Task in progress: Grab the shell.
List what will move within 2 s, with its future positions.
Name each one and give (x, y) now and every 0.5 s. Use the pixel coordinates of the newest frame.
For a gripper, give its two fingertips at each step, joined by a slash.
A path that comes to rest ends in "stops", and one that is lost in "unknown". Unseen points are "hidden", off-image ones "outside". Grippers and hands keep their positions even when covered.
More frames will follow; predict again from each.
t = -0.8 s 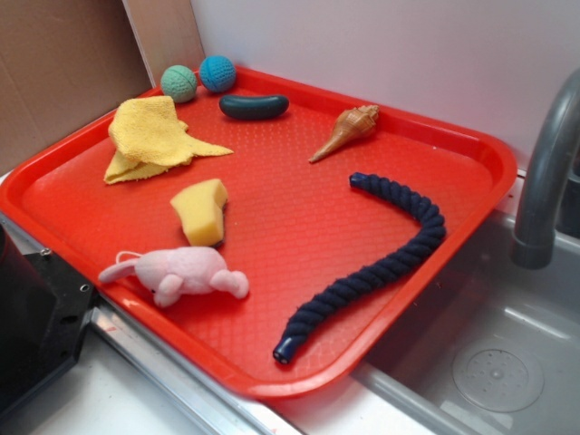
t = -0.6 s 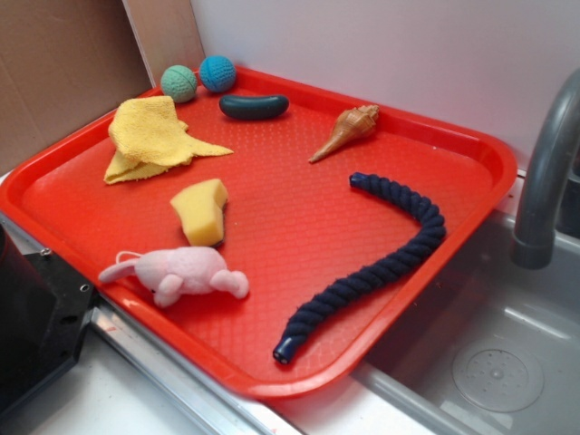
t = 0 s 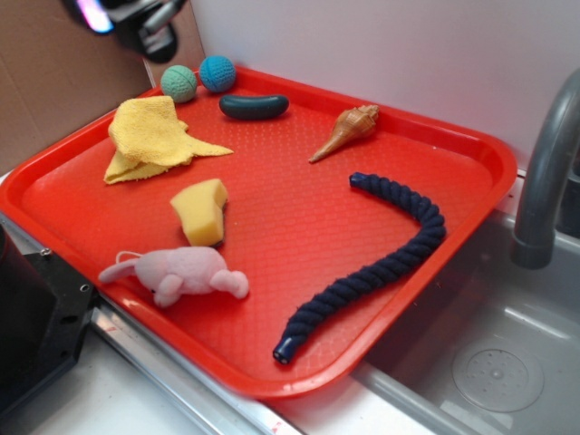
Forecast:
robot's right gripper: (127, 49)/(169, 69) (223, 57)/(272, 79) (300, 87)/(346, 108) (303, 101)/(349, 121) (325, 127)/(369, 149)

